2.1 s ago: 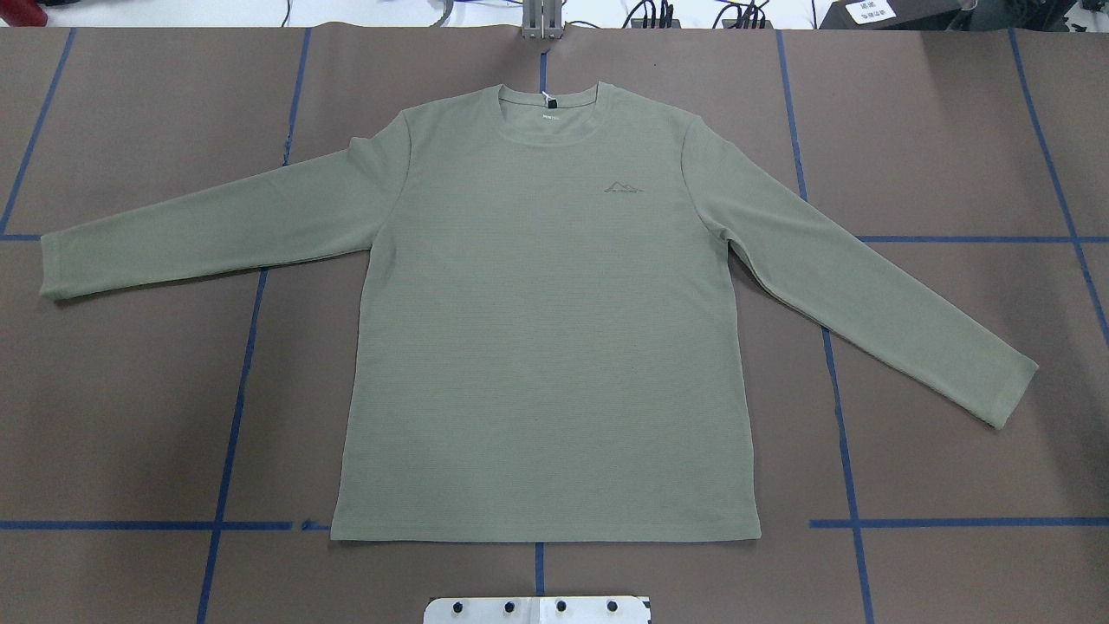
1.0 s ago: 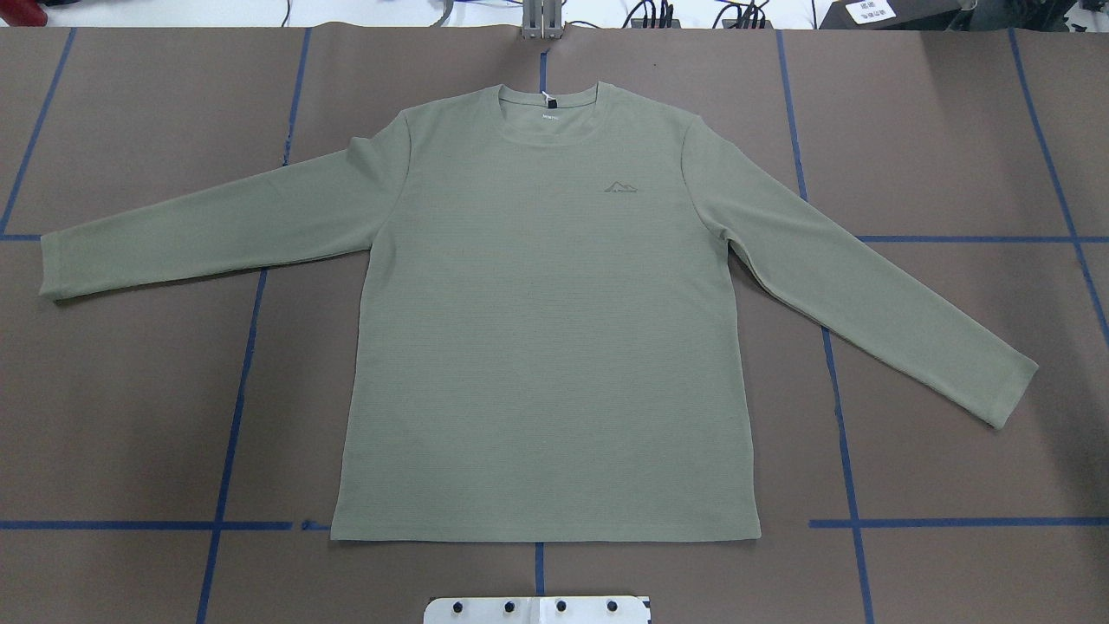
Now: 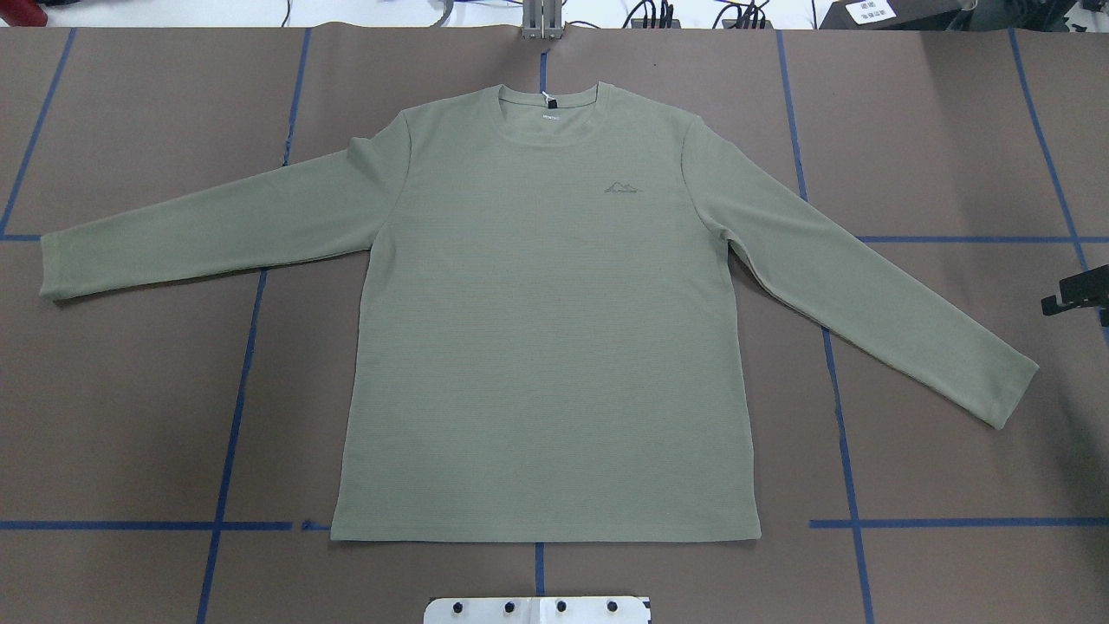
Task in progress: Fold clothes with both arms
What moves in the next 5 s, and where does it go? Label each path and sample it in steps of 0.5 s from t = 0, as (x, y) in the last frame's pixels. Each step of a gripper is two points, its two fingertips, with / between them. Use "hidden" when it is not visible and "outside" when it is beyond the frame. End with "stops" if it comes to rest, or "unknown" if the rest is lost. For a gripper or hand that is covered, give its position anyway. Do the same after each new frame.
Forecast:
robot's right gripper: (1045, 310)/(1099, 319) (1018, 344)/(1069, 357) (1008, 347)/(1055, 359) (1005, 346)/(1046, 358) (1005, 348)/(1045, 360) (1007, 352)/(1044, 363) (1014, 357)/(1033, 363) (1025, 362)/(1025, 362) (1014, 357)/(1042, 365) stops

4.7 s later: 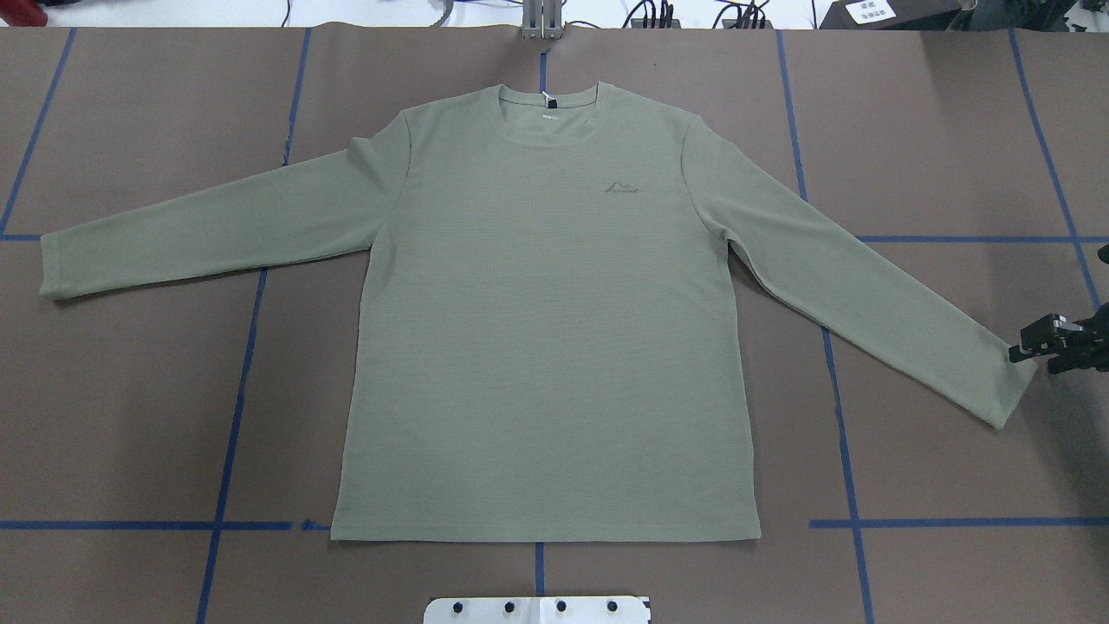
green long-sleeve shirt: (544, 310) (544, 310) (544, 310) (543, 309) (536, 306) (527, 303) (515, 306) (508, 309) stops
robot's right gripper: (1010, 357)/(1046, 367) (1017, 363)/(1034, 368) (1020, 363)/(1021, 363) (996, 342)/(997, 342) (899, 286)/(900, 286) (730, 223)/(731, 224) (560, 196)/(561, 197) (452, 220)/(453, 220) (409, 237)/(411, 237) (390, 236)/(406, 241) (373, 199)/(439, 224)

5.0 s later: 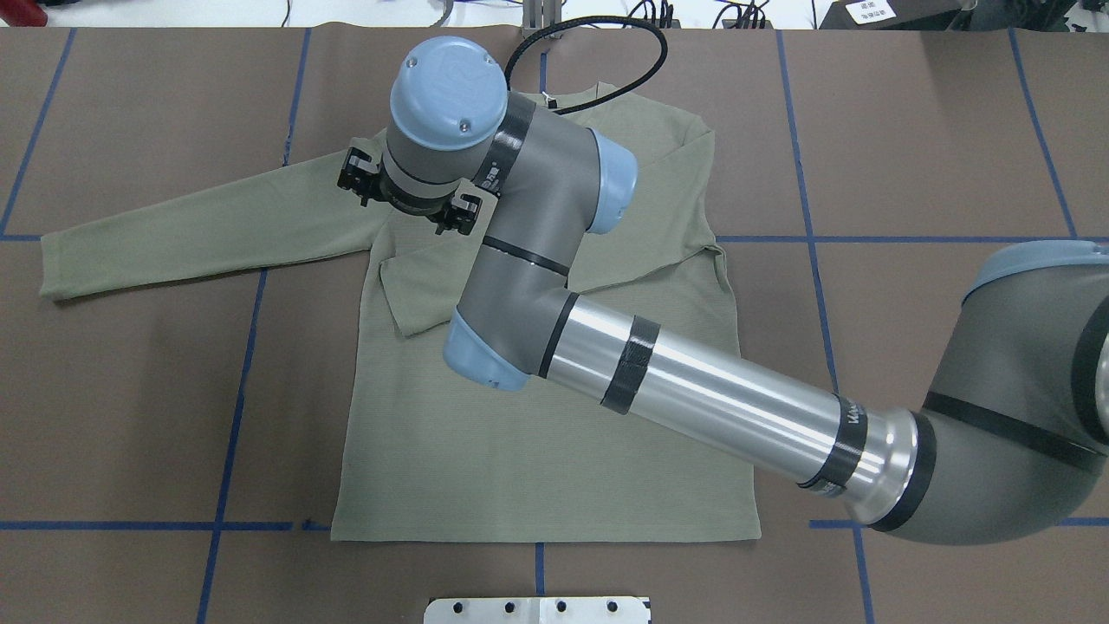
robot's left gripper: outside outside/(24, 197) (9, 209)/(62, 214) (34, 219)/(80, 224) (32, 233)/(71, 237) (31, 238)/(68, 241) (29, 234)/(65, 238) (34, 238)/(64, 241) (42, 240)/(63, 242) (71, 228)/(73, 228) (149, 177)/(150, 177)
robot's right gripper: (373, 199)/(439, 224) (551, 142)/(608, 175) (735, 136)/(789, 169) (802, 145)/(857, 175) (805, 147)/(860, 177) (805, 147)/(860, 177) (806, 146)/(861, 176) (807, 145)/(862, 175) (809, 146)/(863, 176) (811, 147)/(868, 177) (856, 157)/(916, 183)

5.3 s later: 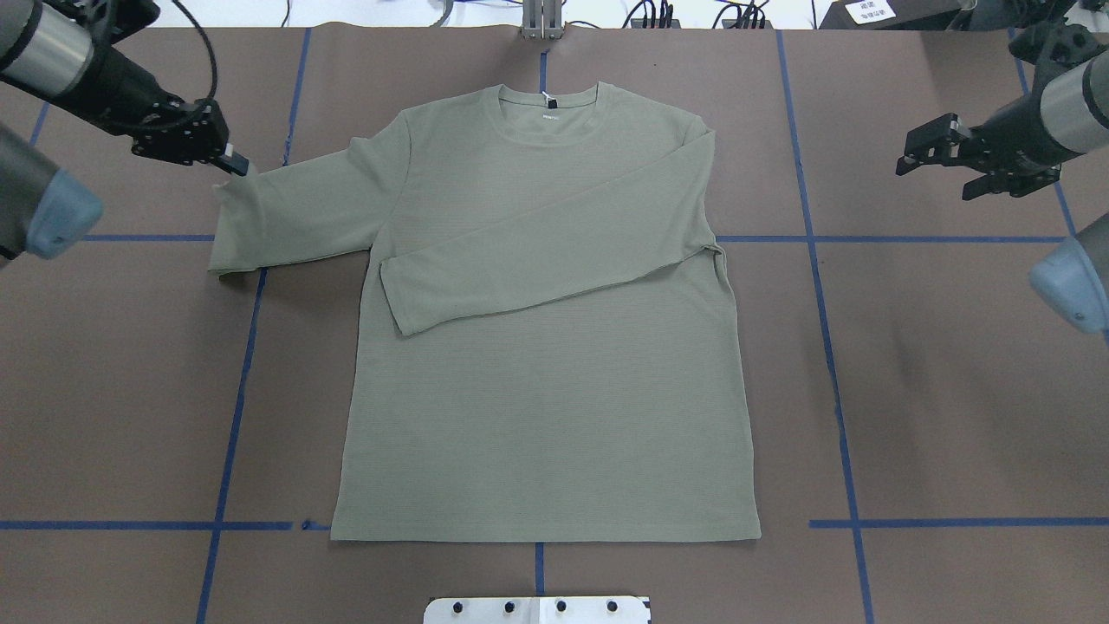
green long-sleeve shirt: (529, 312) (543, 317) (547, 319) stops
robot's left gripper: (247, 171)/(248, 170) (474, 175)/(475, 175) (654, 199)/(656, 198) (725, 242)/(727, 241) (710, 261)/(743, 249) (574, 250)/(636, 232) (430, 220)/(488, 216) (379, 224)/(436, 223) stops
robot's right gripper: (898, 170)/(959, 193) (948, 191)/(1010, 213) (971, 198)/(1032, 221) (978, 198)/(1039, 221) (971, 194)/(1032, 218) (880, 233)/(941, 260) (758, 337)/(817, 371) (716, 436)/(774, 475) (715, 473)/(767, 514) (718, 497)/(768, 536) (726, 511)/(766, 541)

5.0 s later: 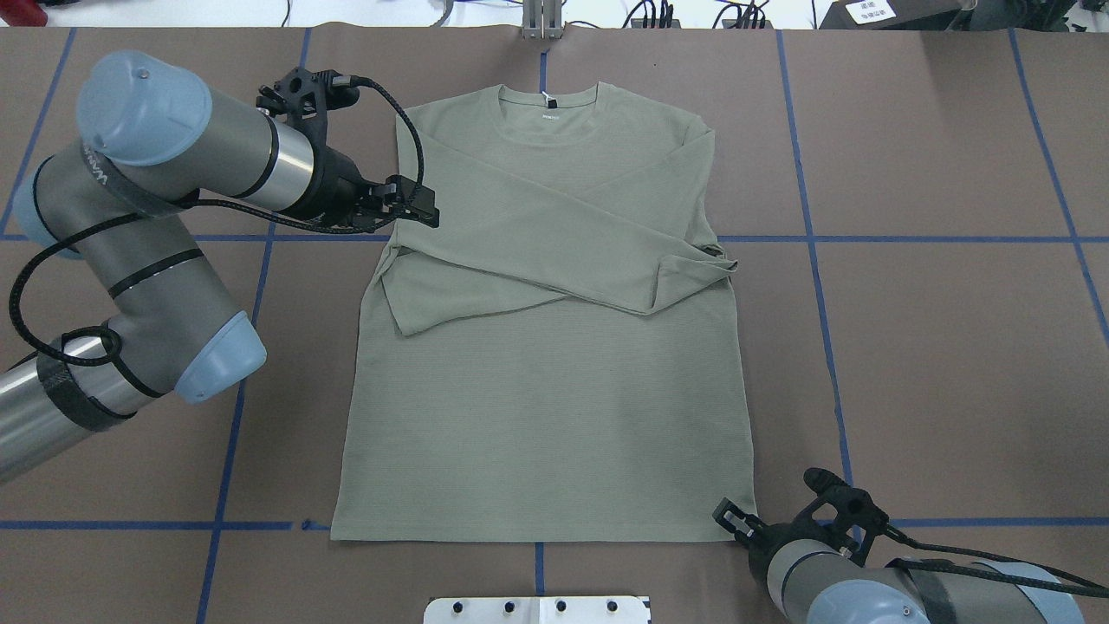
robot's left gripper: (377, 224)/(436, 220) (377, 225)/(436, 220) (375, 234)/(433, 226) (353, 361)/(412, 343) (332, 485)/(391, 463) (324, 523)/(380, 500) (325, 525)/(376, 504) (326, 528)/(371, 509) (340, 522)/(346, 519) (343, 527)/(344, 527) (342, 540)/(342, 540)
robot's right gripper: (726, 511)/(766, 541) (734, 519)/(757, 537) (743, 527)/(745, 528) (742, 526)/(744, 528) (743, 526)/(745, 527) (743, 525)/(745, 527) (745, 525)/(747, 527) (746, 525)/(748, 527) (746, 525)/(748, 526) (746, 522)/(748, 523) (763, 526)/(765, 527)

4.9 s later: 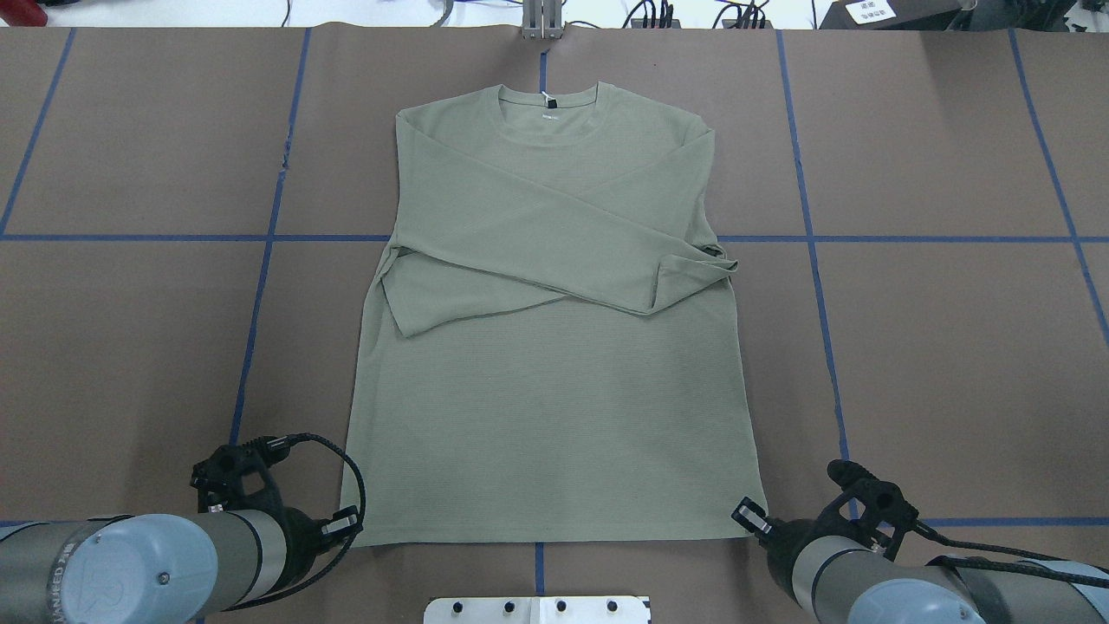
green long-sleeve shirt: (553, 322) (555, 314) (557, 305) (560, 297) (558, 264) (554, 243) (553, 235) stops
robot's left gripper: (340, 534)/(340, 533) (351, 567)/(351, 567) (354, 562)/(355, 562) (352, 421)/(353, 421) (360, 268)/(360, 268) (366, 173)/(366, 173) (360, 143)/(360, 143) (353, 139)/(353, 139) (355, 137)/(356, 137) (362, 134)/(362, 134) (346, 137)/(376, 130)
robot's right gripper: (754, 522)/(756, 524) (779, 553)/(781, 554) (788, 528)/(790, 530) (779, 401)/(781, 403) (752, 242)/(755, 243) (728, 157)/(730, 158) (711, 136)/(713, 137) (714, 140)/(716, 141) (723, 154)/(725, 155) stops

